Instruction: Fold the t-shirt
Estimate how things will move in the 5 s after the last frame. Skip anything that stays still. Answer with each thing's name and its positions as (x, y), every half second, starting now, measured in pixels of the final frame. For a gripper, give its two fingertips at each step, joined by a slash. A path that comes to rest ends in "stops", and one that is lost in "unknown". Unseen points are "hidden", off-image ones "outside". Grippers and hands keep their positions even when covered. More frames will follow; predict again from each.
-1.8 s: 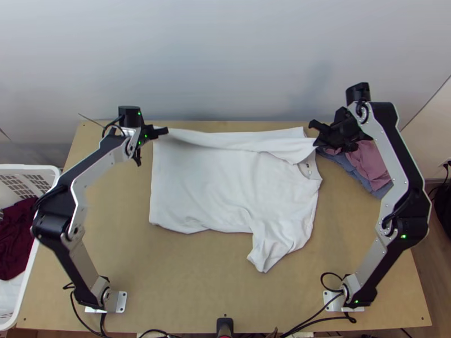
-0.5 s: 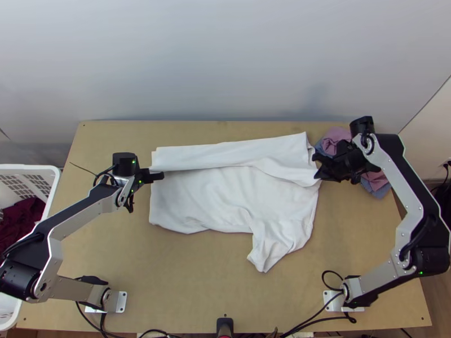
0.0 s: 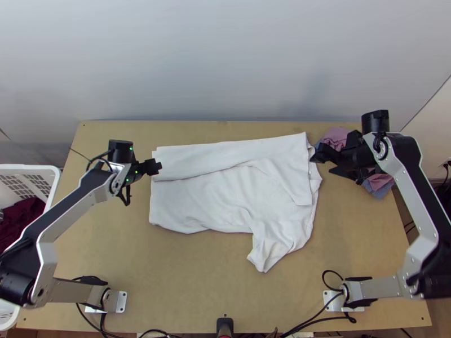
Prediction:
white t-shirt: (238, 192) (238, 192) (238, 192) (239, 191) (240, 190) (240, 190) (240, 188) (239, 180) (236, 171) (235, 164) (235, 162)
robot's left gripper: (138, 169)/(155, 165) (133, 210)/(153, 208) (140, 222)/(159, 221) (153, 218)/(155, 218) (153, 206)/(153, 206) (154, 199)/(154, 199) (154, 198)/(154, 198) (149, 183)/(149, 183) (146, 160)/(146, 160) (150, 136)/(150, 136) (155, 132)/(155, 132)
robot's right gripper: (309, 159)/(330, 171) (305, 158)/(327, 169) (294, 178)/(317, 186) (277, 210)/(299, 215) (266, 244)/(289, 242) (258, 258)/(278, 250) (264, 246)/(265, 245) (274, 205)/(274, 205) (285, 164)/(286, 164) (292, 141)/(292, 141) (291, 139)/(291, 139)

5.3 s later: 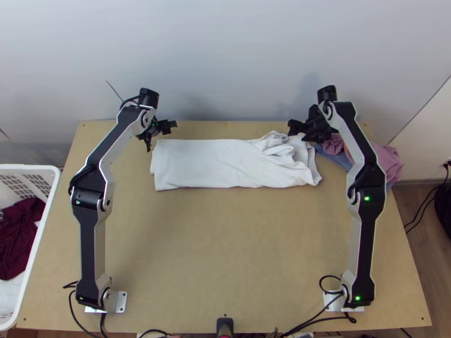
white t-shirt: (235, 162) (235, 162) (235, 162) (235, 162) (236, 162) (235, 162) (232, 162) (229, 161) (204, 160) (190, 158) (208, 156)
robot's left gripper: (152, 134)/(165, 131) (143, 143)/(165, 141) (141, 158)/(162, 156) (148, 163)/(169, 161) (164, 165)/(167, 165) (161, 153)/(162, 153) (161, 144)/(162, 144) (157, 143)/(159, 143) (132, 141)/(134, 140) (110, 136)/(111, 135) (174, 126)/(175, 126)
robot's right gripper: (288, 133)/(303, 138) (280, 128)/(301, 135) (259, 141)/(283, 142) (255, 147)/(279, 146) (251, 146)/(275, 145) (237, 160)/(259, 157) (230, 173)/(251, 170) (230, 164)/(252, 161) (240, 133)/(264, 133) (254, 131)/(278, 132) (270, 139)/(295, 140)

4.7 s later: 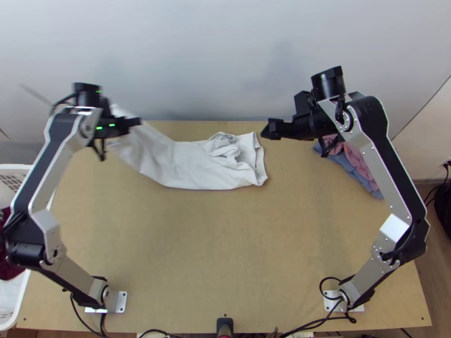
white t-shirt: (195, 156) (218, 156) (231, 158) (230, 160) (229, 161) (229, 161) (229, 161) (229, 161) (229, 161) (229, 155) (240, 140)
robot's left gripper: (129, 128)/(130, 127) (205, 127)/(206, 127) (249, 141)/(250, 141) (239, 143)/(260, 147) (181, 131)/(205, 130) (141, 141)/(166, 137) (125, 154)/(151, 147) (124, 156)/(149, 149) (123, 158)/(148, 150) (122, 157)/(147, 149) (121, 154)/(146, 147)
robot's right gripper: (259, 134)/(284, 135) (276, 142)/(301, 144) (286, 142)/(311, 146) (286, 143)/(311, 148) (247, 146)/(270, 146) (217, 175)/(238, 164) (228, 193)/(240, 170) (229, 196)/(235, 172) (226, 182)/(232, 160) (225, 161)/(225, 159) (235, 130)/(236, 128)

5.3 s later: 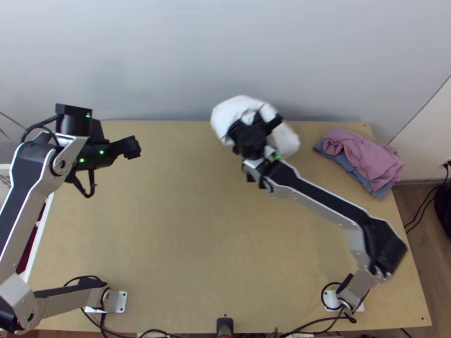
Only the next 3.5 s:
white t-shirt: (254, 127) (348, 111) (389, 130) (385, 142) (369, 152) stops
robot's left gripper: (116, 156)/(142, 148) (112, 161)/(137, 153) (112, 168)/(138, 160) (102, 170)/(127, 161) (101, 171)/(126, 162) (94, 164)/(120, 155) (70, 182)/(99, 174) (68, 207)/(97, 202)
robot's right gripper: (256, 112)/(258, 110) (357, 92)/(362, 90) (419, 117)/(423, 116) (392, 125)/(395, 124) (357, 151)/(371, 148) (343, 132)/(377, 131) (316, 152)/(350, 152) (321, 195)/(353, 194)

